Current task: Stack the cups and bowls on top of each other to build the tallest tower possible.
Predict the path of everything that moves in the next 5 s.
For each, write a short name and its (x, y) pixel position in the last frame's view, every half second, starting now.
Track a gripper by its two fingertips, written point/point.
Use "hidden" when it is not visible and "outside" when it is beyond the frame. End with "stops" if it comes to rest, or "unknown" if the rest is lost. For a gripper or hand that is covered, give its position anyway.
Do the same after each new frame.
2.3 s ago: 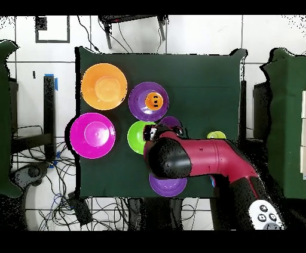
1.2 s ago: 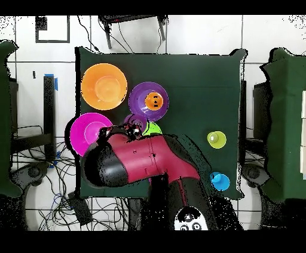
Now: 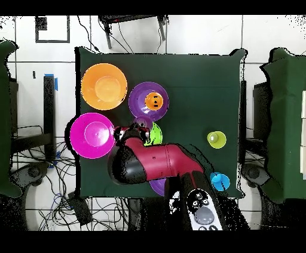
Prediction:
purple cup: (143, 125) (147, 126) (150, 130) (152, 131) (155, 134) (155, 137) (154, 130) (153, 127) (153, 127) (154, 129) (156, 130)
robot gripper: (133, 123)/(137, 124) (137, 125)/(141, 126) (140, 129)/(143, 129) (143, 129)/(146, 130) (146, 132)/(149, 133) (145, 135)/(148, 135) (144, 128)/(148, 129) (143, 125)/(147, 126) (143, 125)/(146, 126) (144, 126)/(147, 127) (146, 128)/(149, 129)

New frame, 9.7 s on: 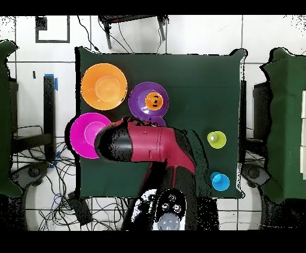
purple cup: (156, 126) (156, 125) (152, 124) (152, 121) (151, 125) (150, 133) (151, 135) (154, 123) (154, 112) (156, 106) (157, 106)
orange cup: (154, 101) (154, 101) (154, 101) (154, 101) (154, 101) (154, 101) (154, 101) (154, 101) (153, 98) (149, 95) (144, 100)
robot gripper: (146, 123)/(149, 124) (145, 122)/(149, 123) (142, 122)/(145, 123) (142, 119)/(145, 120) (141, 122)/(145, 123) (141, 130)/(144, 131) (141, 132)/(145, 133) (145, 121)/(148, 122) (144, 110)/(148, 111) (146, 104)/(150, 105) (148, 104)/(151, 105)

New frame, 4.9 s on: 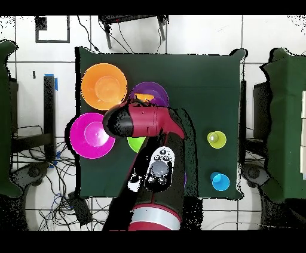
robot gripper: (148, 104)/(151, 105) (148, 104)/(152, 105) (148, 104)/(151, 105) (148, 103)/(152, 104) (145, 102)/(154, 104) (143, 101)/(155, 104) (143, 100)/(155, 103) (141, 96)/(154, 99) (139, 90)/(153, 93) (138, 84)/(153, 86) (143, 77)/(158, 80)

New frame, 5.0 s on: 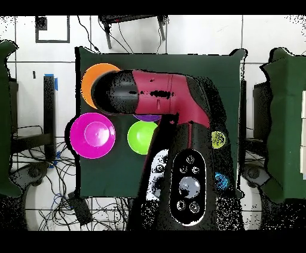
robot gripper: (143, 77)/(158, 80) (140, 83)/(155, 85) (138, 89)/(151, 92) (136, 96)/(149, 98) (137, 102)/(151, 104) (140, 109)/(154, 111) (141, 121)/(154, 123) (144, 129)/(158, 131) (145, 135)/(159, 137) (146, 140)/(160, 142) (153, 144)/(167, 146)

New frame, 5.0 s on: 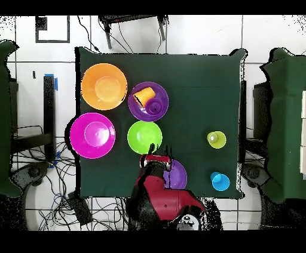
robot gripper: (153, 144)/(167, 146) (153, 152)/(167, 154) (143, 158)/(156, 160) (140, 162)/(152, 164) (138, 166)/(149, 166) (136, 164)/(148, 164) (139, 155)/(151, 156) (139, 150)/(151, 151) (136, 154)/(148, 156) (134, 158)/(147, 159) (135, 167)/(148, 169)

